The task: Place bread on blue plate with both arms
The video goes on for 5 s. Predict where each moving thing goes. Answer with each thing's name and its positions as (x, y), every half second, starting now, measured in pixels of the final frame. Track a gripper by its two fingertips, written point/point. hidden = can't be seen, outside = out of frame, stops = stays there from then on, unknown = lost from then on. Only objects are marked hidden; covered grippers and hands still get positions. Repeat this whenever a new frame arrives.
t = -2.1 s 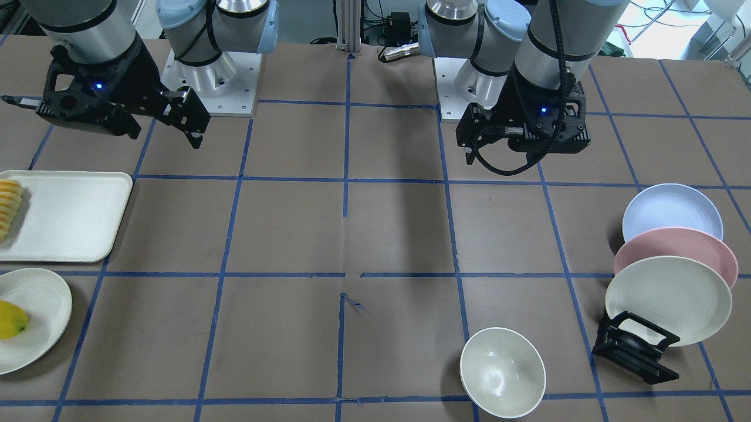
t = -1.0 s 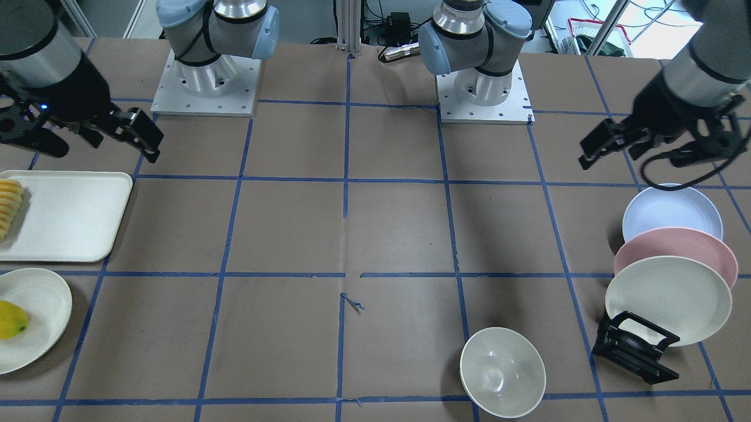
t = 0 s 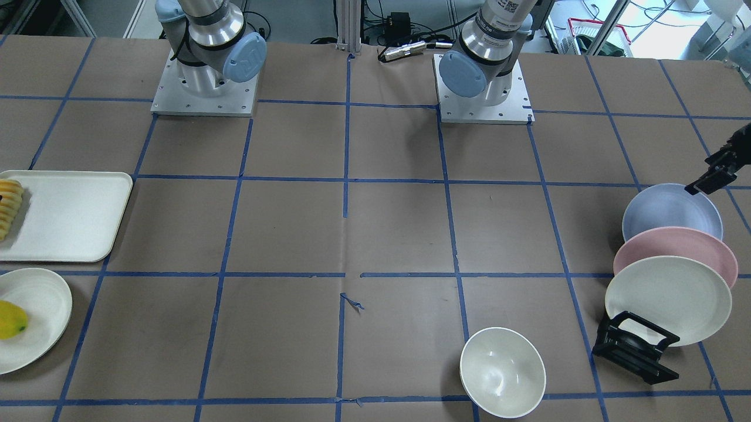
ridged yellow bread: (4, 210) (4, 210) (4, 210) (4, 210) (5, 210) (6, 208) (4, 204) (4, 199) (39, 200) (76, 199) (117, 197)
blue plate: (672, 220) (672, 220) (672, 220) (672, 220) (672, 220) (673, 220) (675, 220) (677, 217) (676, 186) (640, 171) (559, 177)
robot's left gripper: (709, 164)/(690, 190) (712, 179)/(695, 205) (706, 188)/(692, 210) (699, 191)/(691, 203) (699, 195)/(693, 203) (697, 200)/(696, 201) (701, 201)/(701, 201) (703, 196)/(703, 196) (714, 166)/(714, 166) (693, 122)/(693, 122) (624, 139)/(624, 139)
robot's right gripper: outside outside (6, 225)/outside (12, 224)/outside (21, 223)/outside (9, 221)/outside outside outside (26, 212)/(21, 211) (78, 208)/(73, 207) (123, 206)/(118, 205)

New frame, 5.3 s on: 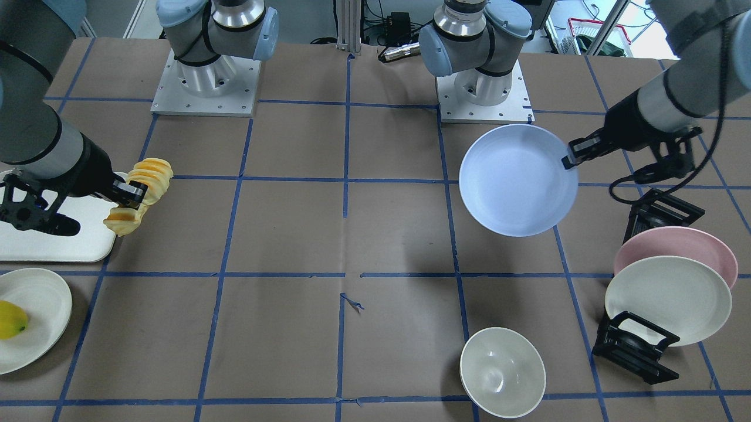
ridged yellow bread: (138, 196) (176, 201) (215, 207) (264, 221) (301, 227) (332, 234) (346, 238) stops
blue plate: (518, 181) (433, 203) (353, 224) (339, 230) (337, 233) stops
robot's left gripper: (566, 164)/(566, 164) (463, 205)/(463, 205) (400, 220)/(400, 220) (382, 228)/(382, 228) (388, 235)/(380, 234) (442, 227)/(403, 227) (492, 188)/(440, 187) (514, 160)/(456, 153) (554, 159)/(498, 159) (545, 159)/(491, 162) (537, 159)/(481, 158)
robot's right gripper: (138, 205)/(133, 204) (179, 206)/(174, 205) (215, 214)/(210, 213) (266, 228)/(261, 227) (304, 236)/(300, 236) (328, 239)/(323, 238) (341, 237)/(337, 236) (351, 242)/(330, 239) (356, 242)/(313, 234) (302, 216)/(252, 209) (213, 158)/(156, 148)

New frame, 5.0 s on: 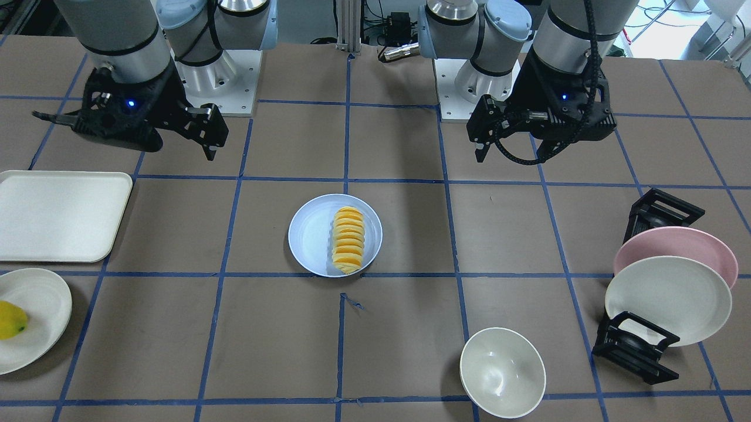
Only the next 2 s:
robot's right gripper: (215, 160)/(158, 150) (208, 143)/(151, 135) (204, 140)/(146, 133) stops

